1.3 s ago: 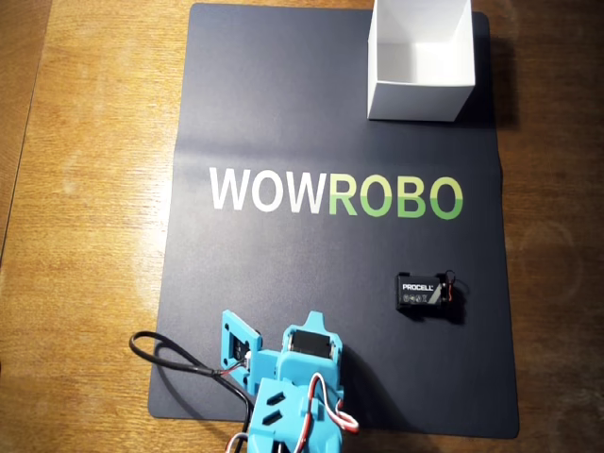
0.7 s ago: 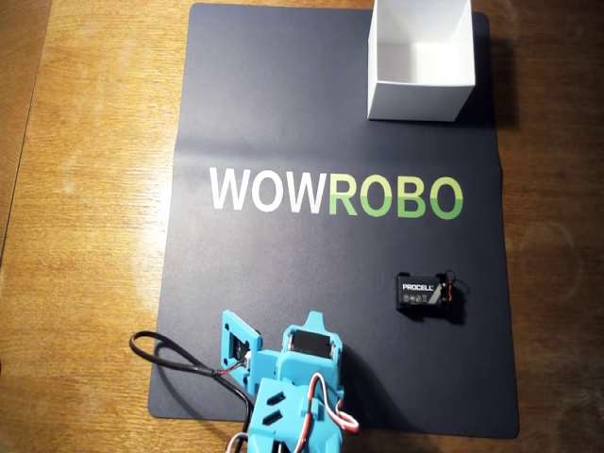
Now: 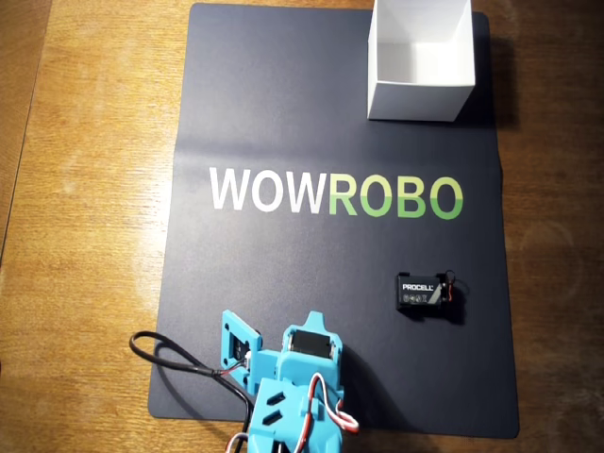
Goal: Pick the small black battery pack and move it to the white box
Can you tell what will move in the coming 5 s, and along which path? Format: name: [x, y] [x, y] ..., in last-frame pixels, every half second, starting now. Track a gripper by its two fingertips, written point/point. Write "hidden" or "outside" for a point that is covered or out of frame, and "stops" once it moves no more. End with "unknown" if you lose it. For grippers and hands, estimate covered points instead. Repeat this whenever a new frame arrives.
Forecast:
blue robot gripper: [316, 313]/[314, 323] [316, 313]/[314, 323] [316, 313]/[314, 323] [316, 313]/[314, 323] [316, 314]/[314, 324] [316, 315]/[315, 323] [317, 300]/[316, 308] [315, 299]/[314, 313] [324, 283]/[322, 322] [359, 238]/[355, 302] [408, 255]/[407, 319]

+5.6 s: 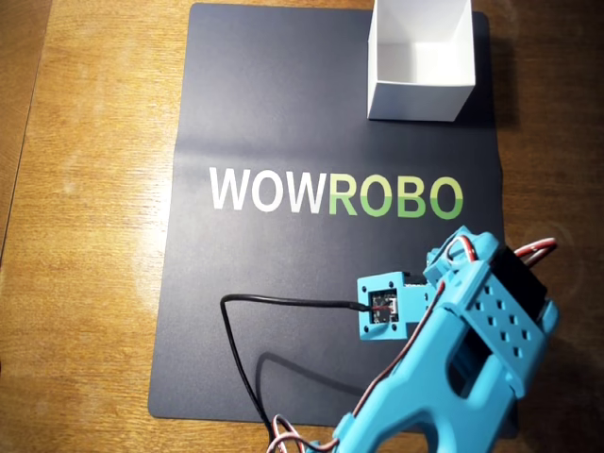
blue robot gripper: [439, 254]/[439, 313] [425, 246]/[425, 308] [423, 256]/[423, 314] [422, 261]/[422, 316] [426, 257]/[426, 311] [421, 260]/[421, 313] [421, 261]/[421, 315] [423, 263]/[423, 315] [424, 263]/[424, 315] [424, 278]/[425, 314] [423, 285]/[426, 318]

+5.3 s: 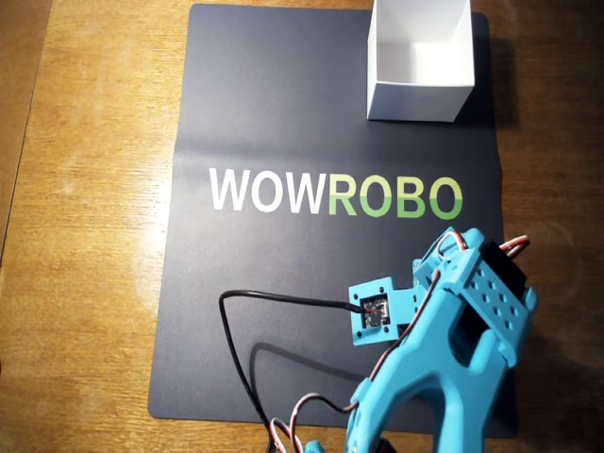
small black battery pack: hidden hidden hidden hidden hidden hidden hidden [453, 2] [449, 3] [441, 6] [435, 17]
blue robot gripper: [423, 288]/[426, 320] [423, 291]/[426, 323] [421, 288]/[424, 320] [425, 231]/[428, 262] [434, 94]/[435, 123] [432, 7]/[432, 28] [435, 0]/[435, 9] [430, 0]/[434, 24] [428, 1]/[440, 22] [424, 6]/[444, 20] [420, 17]/[445, 27]

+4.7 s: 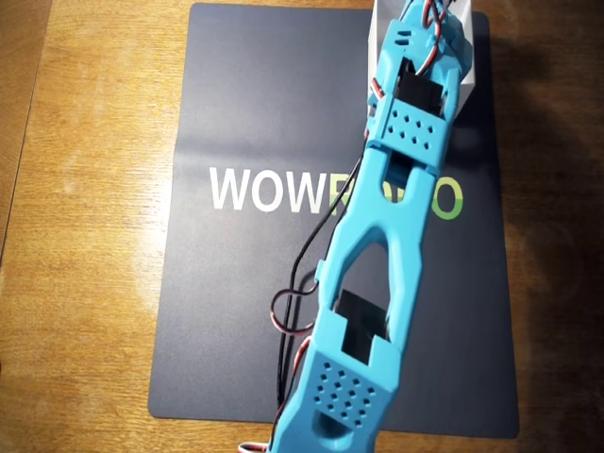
small black battery pack: [437, 8] [434, 23] [433, 26] [409, 41] [403, 45] hidden [403, 45] stops
blue robot gripper: [421, 9]/[445, 20] [419, 23]/[445, 32] [418, 26]/[444, 35] [410, 19]/[447, 33] [410, 18]/[446, 38] [421, 25]/[433, 70] [406, 60]/[404, 121] [377, 125]/[370, 189] [354, 178]/[347, 231] [333, 218]/[329, 254] [312, 259]/[310, 277]

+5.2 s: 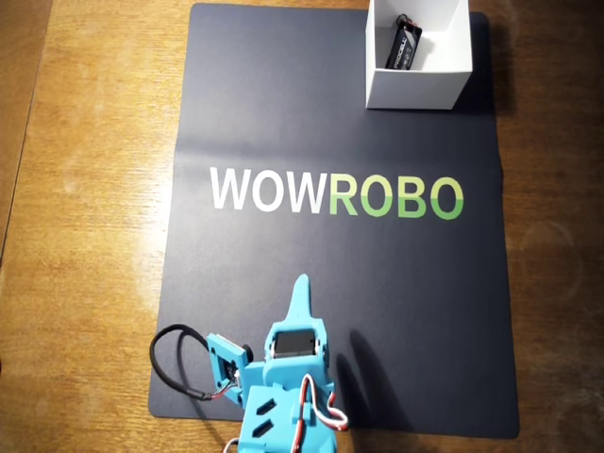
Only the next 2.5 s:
blue robot gripper: [303, 275]/[303, 286] [303, 291]/[304, 302] [304, 308]/[305, 317] [305, 312]/[305, 321] stops

